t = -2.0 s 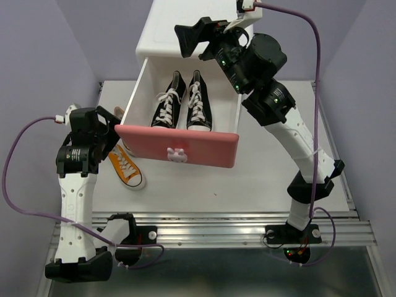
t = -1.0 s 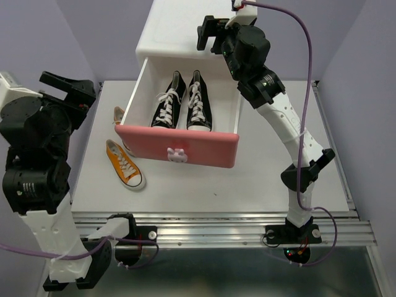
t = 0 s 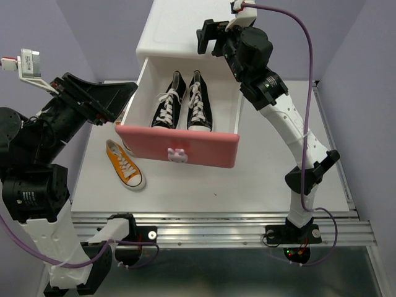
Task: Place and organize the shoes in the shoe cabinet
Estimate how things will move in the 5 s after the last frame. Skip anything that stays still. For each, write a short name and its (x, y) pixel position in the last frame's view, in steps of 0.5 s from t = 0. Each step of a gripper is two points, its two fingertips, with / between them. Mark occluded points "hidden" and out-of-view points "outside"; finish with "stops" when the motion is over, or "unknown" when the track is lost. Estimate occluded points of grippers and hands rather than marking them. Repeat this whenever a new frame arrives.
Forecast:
dark pink drawer: (180, 113) (180, 113) (180, 113) (180, 113) (180, 113) (180, 113) (180, 112) (181, 109) (188, 99) (195, 88) (197, 79)
black sneaker: (169, 101) (169, 101) (169, 101) (169, 101) (169, 101) (169, 101) (169, 100) (170, 94) (175, 80) (180, 67) hidden
black sneaker: (199, 102) (199, 102) (199, 102) (199, 102) (199, 102) (199, 102) (199, 101) (199, 96) (202, 81) (206, 68) hidden
robot's left gripper: (121, 80)/(137, 78) (129, 68)/(143, 63) (179, 70)/(198, 64) (221, 110)/(245, 113) (219, 155)/(243, 159) (186, 182)/(210, 177) (171, 167)/(190, 155) (159, 144)/(179, 131) (174, 127)/(196, 117) (190, 113)/(210, 101) (194, 95)/(213, 83)
robot's right gripper: (199, 31)/(227, 28) (201, 30)/(228, 28) (206, 30)/(233, 29) (217, 31)/(244, 31) (219, 31)/(246, 32) (220, 30)/(246, 31) (220, 29)/(247, 31) (220, 29)/(246, 30) (224, 28)/(250, 29) (221, 31)/(247, 30) (221, 30)/(247, 30)

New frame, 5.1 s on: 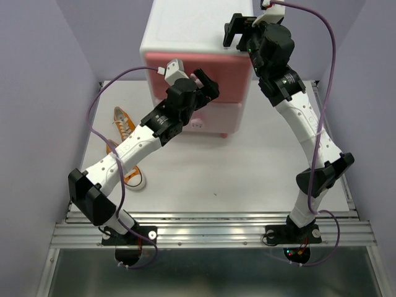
light pink drawer: (197, 118) (197, 118) (197, 118) (197, 118) (197, 118) (197, 123) (197, 134) (195, 141) (194, 146) stops
robot's left gripper: (196, 94)/(215, 83) (185, 107)/(204, 97) (180, 128)/(201, 123) (184, 127)/(205, 124) (189, 122)/(204, 120) (190, 135)/(204, 132) (190, 159)/(204, 157) (189, 178)/(203, 176) (188, 190)/(202, 187) (187, 203)/(208, 199) (188, 202)/(211, 201)

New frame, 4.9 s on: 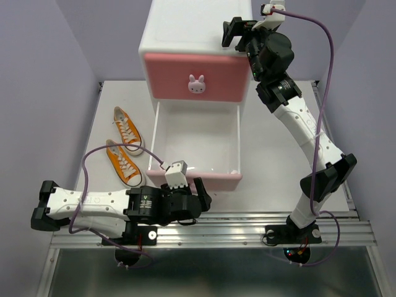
robot's left gripper: (188, 201)/(210, 198) (188, 194)/(211, 193) (185, 147)/(210, 140) (145, 110)/(165, 94) (121, 114)/(138, 96) (118, 119)/(134, 100) (110, 123)/(126, 107) (102, 134)/(117, 119) (105, 144)/(118, 130) (109, 150)/(117, 141) (110, 147)/(110, 147)
robot's right gripper: (220, 29)/(246, 27) (219, 29)/(245, 27) (218, 30)/(244, 28) (208, 18)/(234, 15) (214, 7)/(241, 7) outside (281, 68)/(304, 77) (278, 80)/(301, 88) (275, 83)/(299, 89) (274, 87)/(298, 91) (274, 90)/(297, 95)

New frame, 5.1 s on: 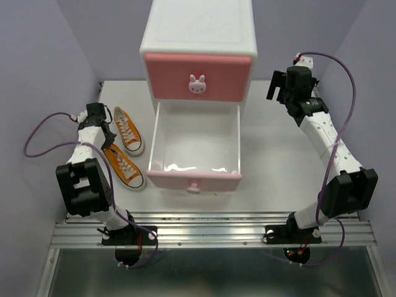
orange sneaker: (124, 165) (111, 142) (129, 106) (145, 109) (162, 121) (176, 137) (176, 143) (177, 146) stops
robot's left gripper: (107, 146)/(107, 146) (90, 117)/(90, 117) (98, 71)/(98, 71) (129, 85)/(129, 85) (154, 91)/(154, 91) (172, 110)/(172, 110) (174, 120)/(174, 120) (176, 125)/(176, 125) (177, 125)/(178, 125) (177, 126)/(180, 125) (172, 128)/(184, 124)

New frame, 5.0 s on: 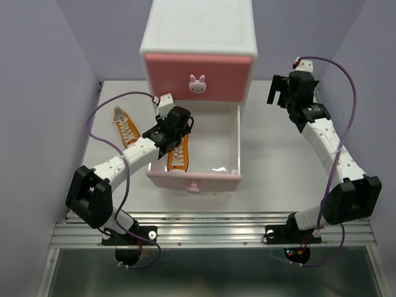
orange sneaker: (129, 131) (129, 131) (129, 131) (129, 131) (129, 131) (125, 125) (119, 116) (126, 106) (146, 109) (164, 123) (183, 134)
robot's left gripper: (172, 128)/(184, 124) (162, 116)/(184, 110) (137, 113)/(161, 103) (105, 124)/(122, 108) (115, 131)/(130, 119) (122, 127)/(124, 126) (118, 124)/(118, 123) (109, 100)/(110, 100) (140, 106)/(141, 105) (155, 118)/(156, 118) (177, 128)/(177, 128)

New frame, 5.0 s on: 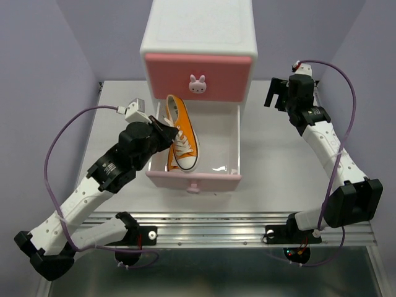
orange sneaker: (183, 134) (190, 138) (198, 142) (201, 145) stops
robot's left gripper: (176, 128)/(176, 128) (186, 130)/(186, 130) (192, 139)/(192, 139) (197, 141)/(197, 141) (195, 142)/(195, 142) (196, 142)/(196, 142) (197, 142)/(197, 142) (193, 142)/(201, 140) (186, 126)/(207, 120) (172, 123)/(193, 116) (168, 132)/(189, 125)
robot's right gripper: (270, 96)/(292, 100) (270, 96)/(293, 100) (270, 96)/(293, 99) (271, 96)/(294, 99) (270, 98)/(293, 101) (271, 98)/(293, 101) (271, 98)/(294, 101) (271, 98)/(294, 101) (271, 97)/(294, 100) (273, 53)/(298, 56) (230, 18)/(254, 11)

